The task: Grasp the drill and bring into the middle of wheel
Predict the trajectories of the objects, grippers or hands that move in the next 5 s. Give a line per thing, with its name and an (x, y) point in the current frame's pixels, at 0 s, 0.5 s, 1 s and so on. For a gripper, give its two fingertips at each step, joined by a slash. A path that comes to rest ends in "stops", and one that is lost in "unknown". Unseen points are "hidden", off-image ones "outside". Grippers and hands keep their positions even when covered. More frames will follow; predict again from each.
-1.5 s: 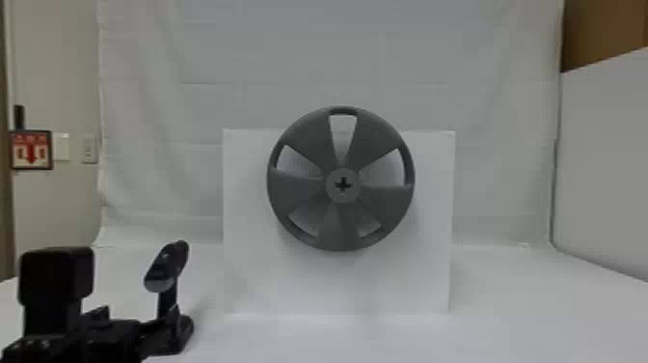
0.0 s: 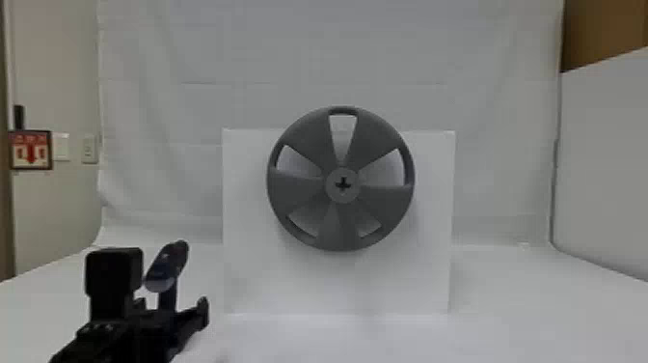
robot's left gripper: (150, 300)/(204, 300) (155, 296)/(207, 295) (156, 291)/(207, 291) (160, 292)/(210, 292) (156, 295)/(204, 295) (150, 296)/(198, 296) (149, 298)/(196, 298) (147, 299)/(194, 299) (161, 301)/(181, 301) (162, 301)/(176, 300) (159, 292)/(173, 292)

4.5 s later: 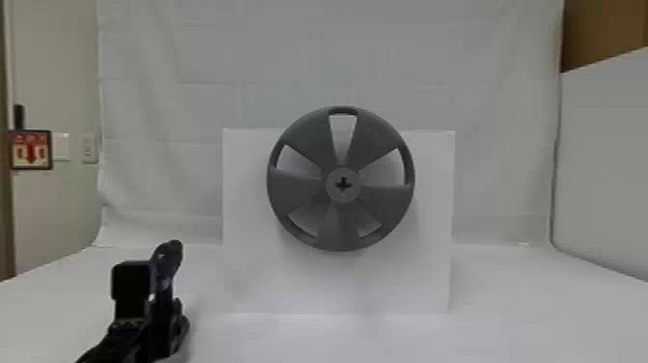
dark blue cordless drill: (163, 298) (161, 289) (161, 267) (179, 252) (222, 251) (262, 252) (287, 248) (306, 246) (318, 247) stops
robot's left gripper: (162, 301)/(176, 300) (159, 292)/(173, 292) (157, 270)/(172, 270) (181, 256)/(197, 257) (227, 257)/(243, 260) (269, 255)/(286, 258) (288, 251)/(304, 254) (309, 249)/(325, 252) (321, 252)/(337, 255) stops

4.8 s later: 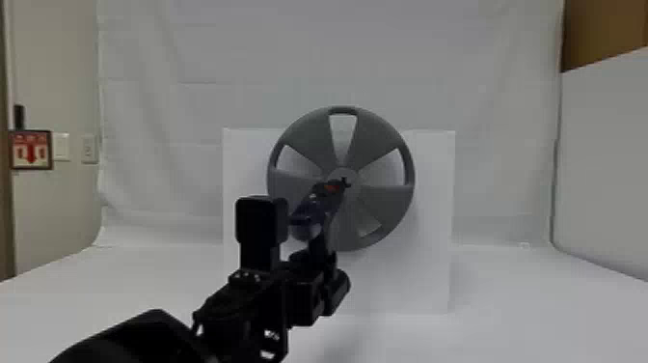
dark blue cordless drill: (319, 248) (319, 249) (318, 249) (316, 249) (315, 248) (316, 247) (301, 244) (266, 254) (247, 275) (241, 292) (241, 299)
robot's left gripper: (320, 251)/(335, 253) (320, 254)/(334, 256) (319, 254)/(333, 256) (317, 253)/(332, 255) (316, 253)/(331, 255) (317, 253)/(332, 255) (316, 245)/(331, 246) (261, 257)/(275, 257) (245, 280)/(259, 280) (243, 295)/(257, 295) (243, 301)/(257, 302)

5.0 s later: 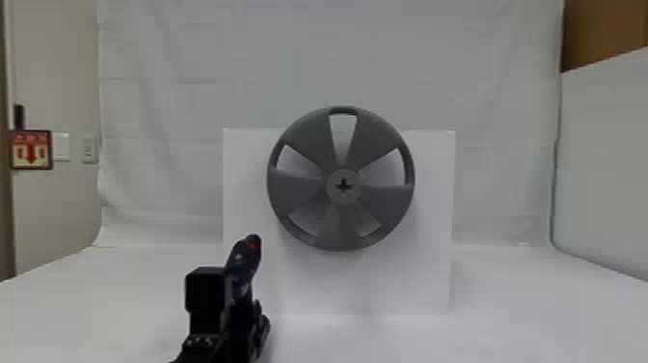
robot's left gripper: (243, 301)/(257, 302) (241, 304)/(256, 304) (227, 305)/(267, 307) (214, 307)/(273, 311) (209, 298)/(260, 309) (181, 293)/(224, 311) (104, 283)/(157, 291) (68, 279)/(135, 277) (75, 272)/(143, 273) (77, 273)/(146, 275) (84, 271)/(152, 274)

